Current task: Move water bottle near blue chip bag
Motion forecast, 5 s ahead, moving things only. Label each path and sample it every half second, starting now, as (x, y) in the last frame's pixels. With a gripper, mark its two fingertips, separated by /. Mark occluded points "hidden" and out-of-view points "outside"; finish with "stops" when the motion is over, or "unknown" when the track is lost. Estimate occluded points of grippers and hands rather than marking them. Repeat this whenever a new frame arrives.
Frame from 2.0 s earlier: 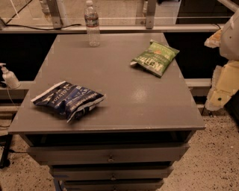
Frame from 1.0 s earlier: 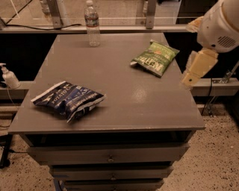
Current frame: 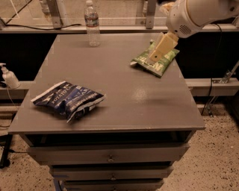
robot gripper: (150, 61)/(161, 9) (141, 58)/(157, 11) (130, 51)/(152, 11) (121, 44)/(145, 11) (113, 40)/(137, 12) (99, 34)/(124, 11) (86, 29)/(111, 11) (80, 29)/(101, 14) (80, 26)/(95, 15) (80, 24)/(89, 17) (84, 22)/(91, 16)

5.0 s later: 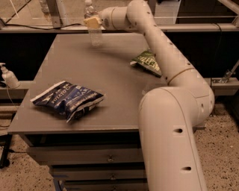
clear plastic water bottle: (93, 23) (101, 23) (108, 22) (112, 33) (114, 38) (116, 43) (119, 47) (122, 62) (120, 75) (117, 80) (114, 82)
robot gripper: (84, 22)/(91, 16) (92, 22)/(99, 15) (99, 21)/(107, 13) (102, 31)/(111, 24) (103, 37)/(112, 29) (106, 41)/(115, 33) (109, 45)/(118, 36) (111, 60)/(120, 50) (110, 74)/(119, 63) (107, 80)/(116, 67) (105, 84)/(114, 68)

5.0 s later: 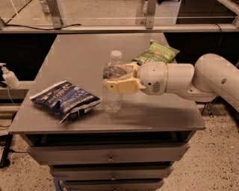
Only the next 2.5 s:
robot gripper: (105, 84)/(114, 68) (103, 86)/(114, 67) (106, 95)/(115, 63) (115, 100)/(121, 56) (131, 91)/(136, 47) (142, 85)/(146, 41)

